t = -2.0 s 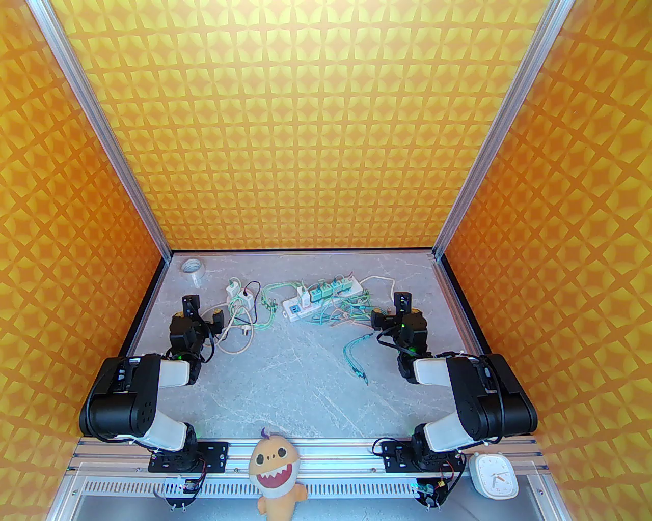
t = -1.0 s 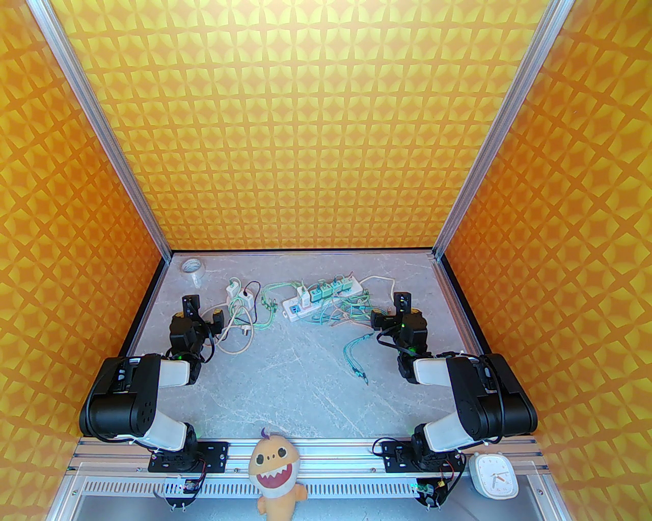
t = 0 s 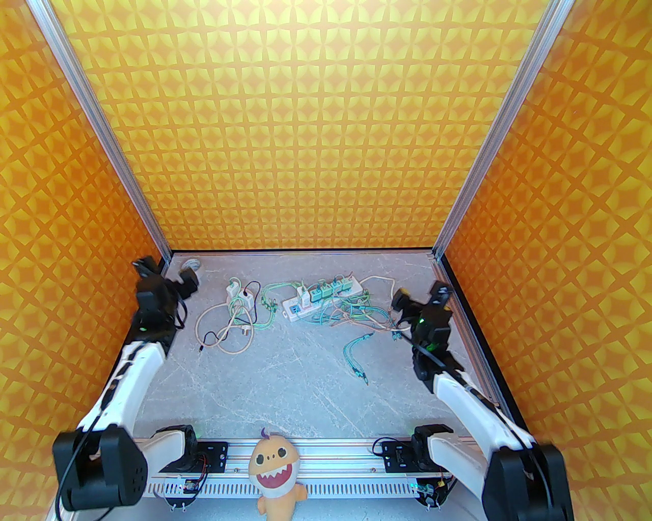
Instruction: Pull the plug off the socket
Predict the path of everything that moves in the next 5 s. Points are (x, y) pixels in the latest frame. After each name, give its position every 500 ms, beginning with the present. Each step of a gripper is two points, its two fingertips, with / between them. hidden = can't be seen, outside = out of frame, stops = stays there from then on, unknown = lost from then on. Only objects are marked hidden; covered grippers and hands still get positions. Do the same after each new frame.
white power strip: (322, 298) (322, 298) (322, 298) (322, 298) (322, 298) (324, 298) (328, 296) (329, 295) (329, 295) (331, 299) (338, 306)
white charger plug: (304, 296) (304, 296) (304, 296) (304, 296) (304, 296) (304, 296) (308, 295) (310, 294) (310, 294) (317, 301) (333, 317)
teal charger plug: (316, 294) (316, 294) (316, 294) (316, 294) (316, 294) (317, 294) (320, 293) (322, 292) (322, 292) (327, 295) (338, 304)
left gripper: (183, 270)/(192, 268) (212, 294)/(221, 300) (242, 303)/(251, 310) (271, 307)/(278, 315) (291, 294)/(297, 305) (302, 297)/(307, 309) (307, 308)/(313, 317) (311, 312)/(316, 321) (311, 300)/(315, 312) (321, 307)/(320, 321) (338, 329)/(339, 342)
right gripper: (395, 294)/(402, 289) (386, 296)/(392, 290) (366, 309)/(372, 302) (351, 320)/(356, 312) (354, 323)/(359, 314) stops

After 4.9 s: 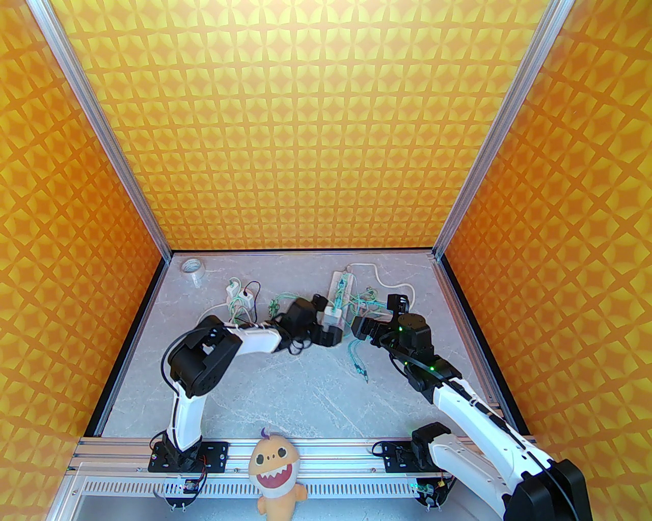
white power strip: (337, 305) (340, 311) (340, 311) (340, 311) (340, 311) (340, 311) (340, 311) (340, 311) (340, 311) (338, 313) (325, 321)
left gripper: (337, 327)/(338, 340) (340, 337)/(343, 349) (309, 335)/(315, 341) (277, 333)/(286, 333) (277, 336)/(287, 337) (278, 338)/(288, 339) (321, 331)/(328, 339) (343, 323)/(350, 334) (347, 318)/(354, 330) (342, 318)/(349, 329) (325, 328)/(332, 338)
right gripper: (351, 325)/(357, 316) (354, 329)/(359, 321) (332, 334)/(336, 325) (310, 339)/(313, 330) (329, 335)/(331, 325) (351, 332)/(354, 323) (355, 330)/(357, 321) (358, 329)/(360, 320) (358, 328)/(360, 320) (354, 326)/(357, 318) (341, 326)/(344, 318)

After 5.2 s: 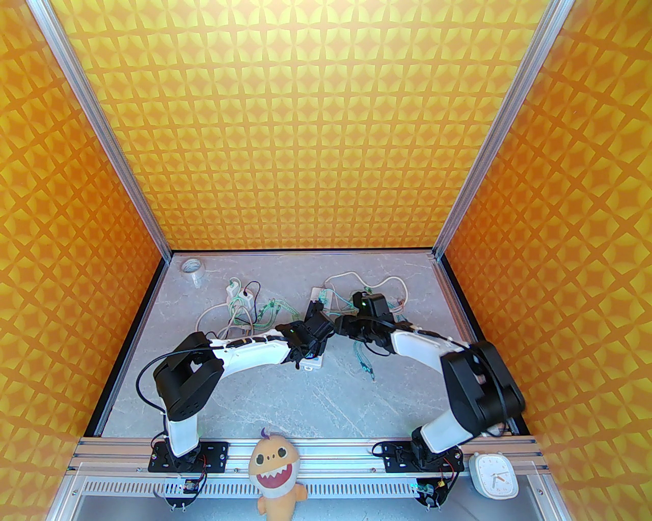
left gripper: (315, 334)/(323, 343) (314, 334)/(322, 343) (313, 334)/(321, 344) (305, 334)/(314, 344) (293, 334)/(301, 343) (280, 344)/(289, 354) (267, 362)/(275, 371) (256, 374)/(265, 383) (255, 362)/(267, 370) (252, 362)/(263, 369) (246, 371)/(255, 380)
right gripper: (334, 327)/(337, 318) (329, 326)/(332, 318) (324, 325)/(327, 317) stops

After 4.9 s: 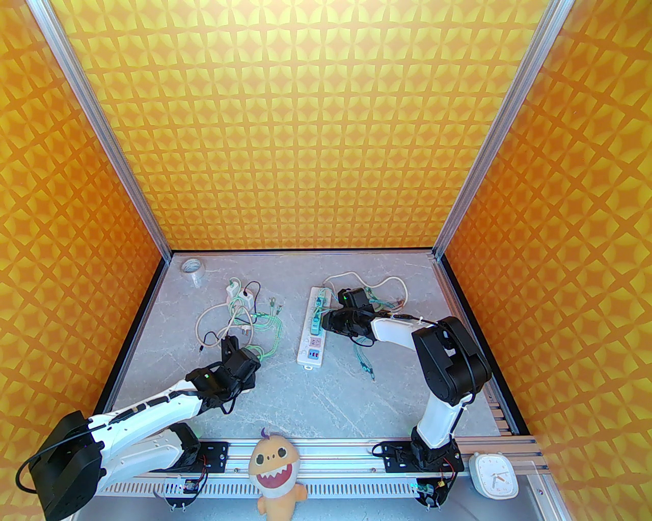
left gripper: (246, 372)/(255, 382) (246, 367)/(256, 374) (248, 351)/(259, 356) (278, 333)/(287, 340) (310, 325)/(319, 334) (317, 324)/(326, 334) (313, 326)/(322, 336) (311, 327)/(320, 337) (309, 325)/(318, 334) (314, 329)/(323, 338) (315, 331)/(323, 339)

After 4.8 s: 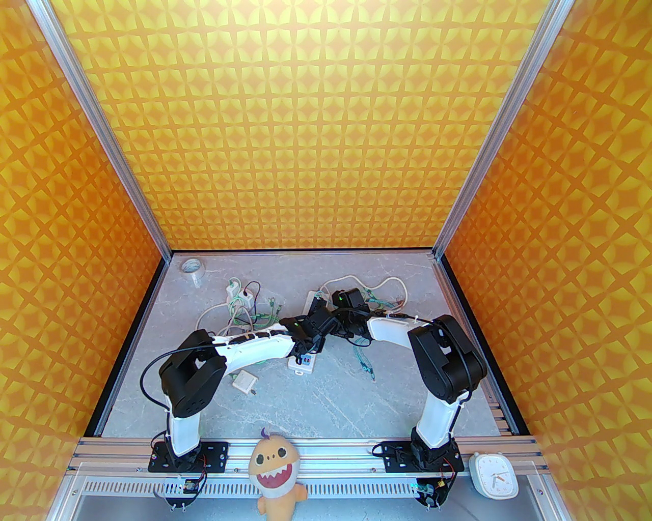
white power strip: (310, 331) (312, 332) (315, 334) (318, 338) (322, 342) stops
left gripper: (316, 331)/(324, 339) (314, 330)/(321, 338) (311, 330)/(319, 337) (310, 331)/(317, 338) (310, 332)/(317, 339) (303, 334)/(310, 341) (302, 335)/(309, 342) (299, 336)/(306, 343) (296, 337)/(303, 344) (293, 338)/(300, 345) (288, 335)/(295, 342)
right gripper: (319, 325)/(322, 316) (330, 324)/(334, 315) (342, 323)/(345, 314) (339, 327)/(342, 318) (330, 334)/(332, 325) (336, 326)/(339, 317) (327, 335)/(329, 326) (328, 331)/(330, 323) (323, 329)/(325, 322) (310, 331)/(312, 324) (304, 330)/(306, 324)

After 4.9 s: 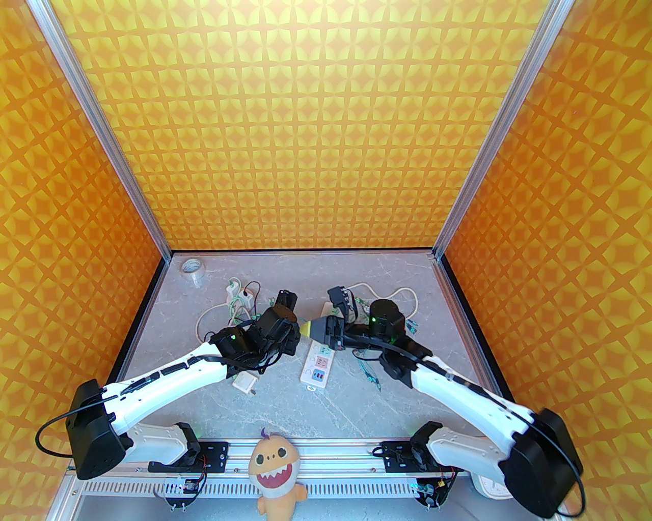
white power strip: (323, 345) (323, 345) (323, 345) (323, 345) (323, 345) (323, 345) (323, 345) (323, 345) (323, 345) (327, 343) (339, 338)
teal charger plug: hidden hidden hidden (266, 290) (300, 320) hidden hidden hidden (384, 359) hidden hidden
left gripper: (290, 339)/(297, 346) (281, 324)/(289, 330) (271, 310)/(281, 313) (262, 295)/(273, 297) (295, 323)/(305, 329) (366, 348)/(373, 355) (387, 358)/(394, 365) (361, 344)/(370, 351) (301, 333)/(312, 337) (271, 336)/(281, 337) (270, 338)/(280, 338)
right gripper: (301, 332)/(303, 326) (312, 325)/(315, 318) (324, 319)/(328, 311) (336, 312)/(340, 303) (356, 317)/(360, 308) (403, 301)/(410, 293) (403, 304)/(409, 295) (381, 316)/(386, 307) (337, 338)/(341, 328) (310, 351)/(313, 341) (329, 335)/(333, 325)

